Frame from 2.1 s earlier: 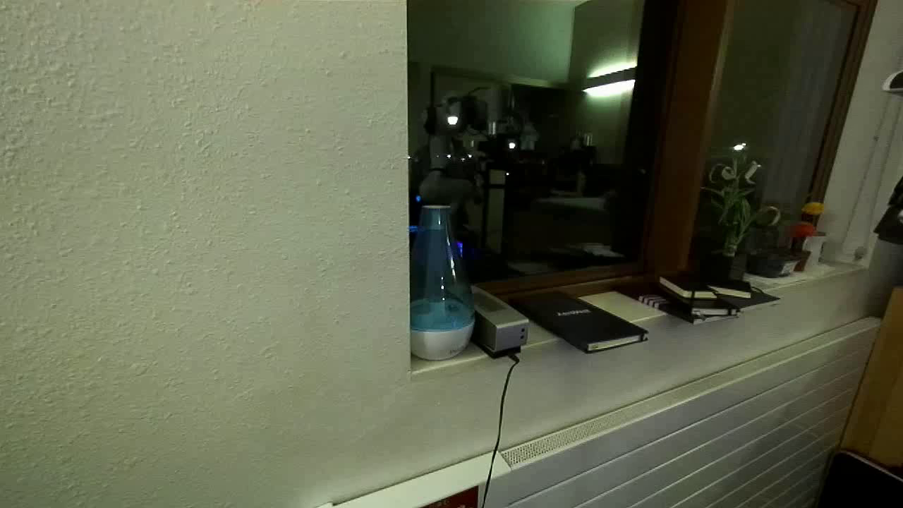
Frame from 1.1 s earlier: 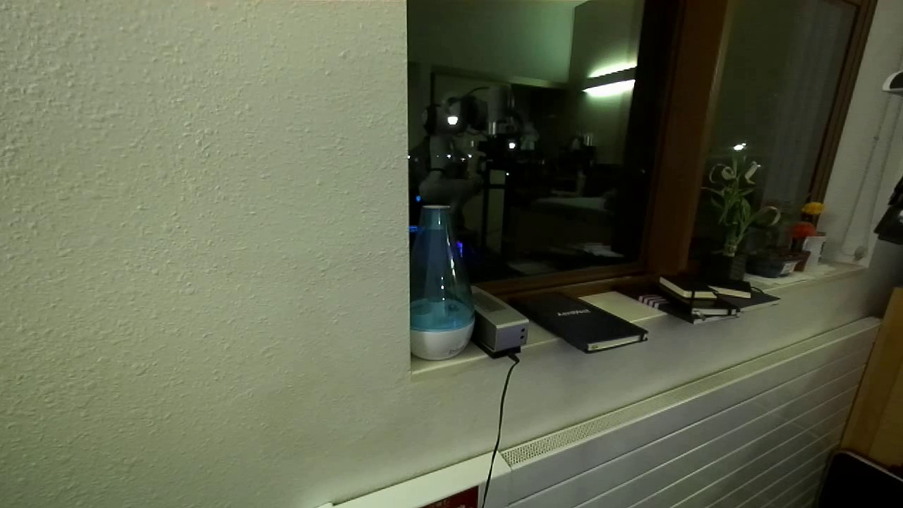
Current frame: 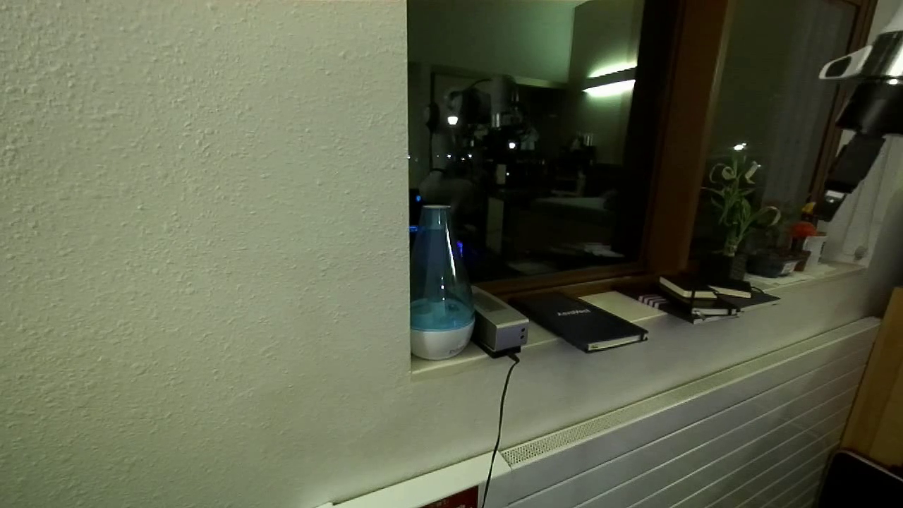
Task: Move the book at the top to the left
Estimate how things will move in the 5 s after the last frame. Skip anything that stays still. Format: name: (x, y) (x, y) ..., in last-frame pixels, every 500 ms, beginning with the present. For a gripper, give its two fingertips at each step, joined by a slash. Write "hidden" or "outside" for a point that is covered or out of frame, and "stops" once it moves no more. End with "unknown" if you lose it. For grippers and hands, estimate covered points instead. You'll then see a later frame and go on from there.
black robot gripper: (810, 216)/(825, 223) (713, 226)/(737, 244) (698, 236)/(730, 249) (689, 245)/(730, 252) (681, 256)/(729, 258) (684, 272)/(730, 272) (686, 276)/(732, 276) (687, 279)/(732, 279) (686, 285)/(730, 284) (686, 291)/(729, 289) (683, 296)/(726, 291)

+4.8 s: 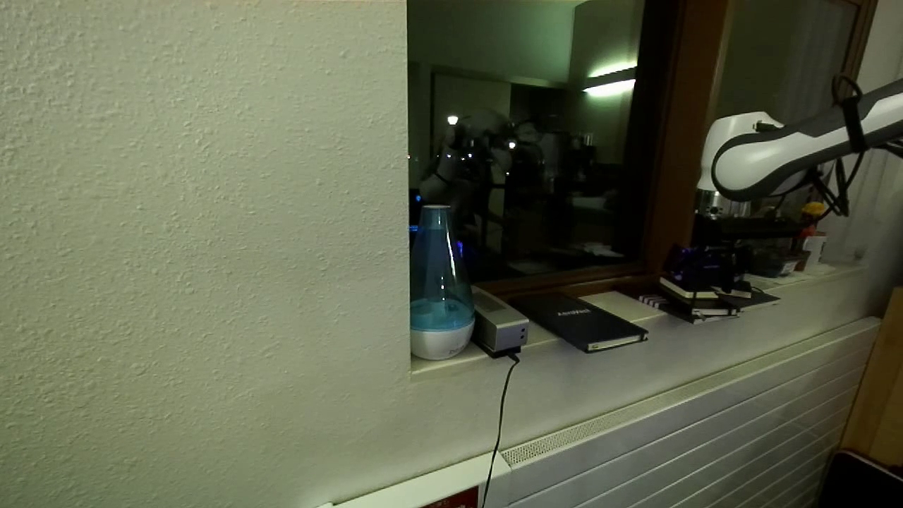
small black notebook: (687, 286) (684, 288) (683, 288) (683, 288) (684, 288) (685, 288) (686, 288) (686, 288) (678, 283) (648, 269) (617, 271)
black robot gripper: (687, 295)/(729, 292) (677, 297)/(721, 290) (674, 298)/(720, 289) (674, 298)/(720, 289) (677, 300)/(720, 292) (680, 302)/(720, 295) (684, 304)/(721, 299) (685, 303)/(716, 295) (676, 295)/(705, 286) (640, 277)/(675, 270) (612, 281)/(642, 271)

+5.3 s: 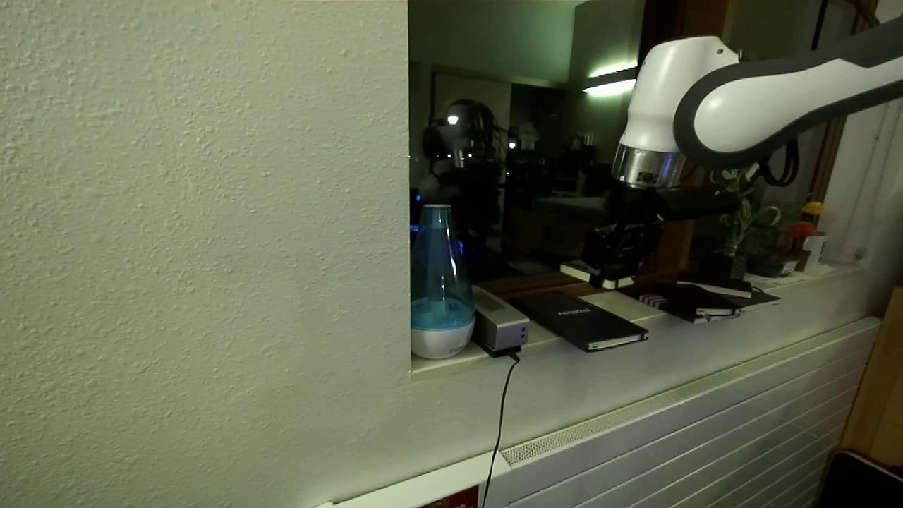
small black notebook: (597, 272) (568, 278) (553, 272) (550, 282) (546, 277) (543, 266) (539, 281) (536, 301) (529, 303) (530, 313) (531, 322)
black robot gripper: (593, 284)/(619, 272) (566, 289)/(595, 276) (552, 285)/(581, 272) (543, 293)/(580, 281) (537, 288)/(577, 277) (533, 276)/(572, 266) (530, 291)/(569, 280) (527, 312)/(567, 299) (521, 315)/(559, 302) (516, 312)/(562, 301) (511, 309)/(565, 300)

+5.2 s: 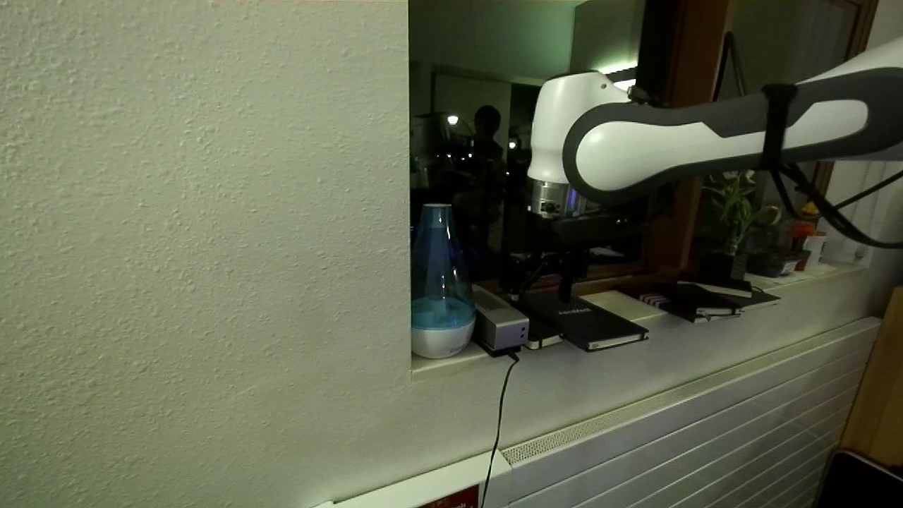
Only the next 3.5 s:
black robot gripper: (509, 308)/(566, 299) (548, 257)/(593, 253) (587, 206)/(621, 206) (637, 200)/(648, 194) (646, 206)/(659, 200) (646, 226)/(659, 222) (702, 290)/(717, 280) (844, 373)/(863, 361)

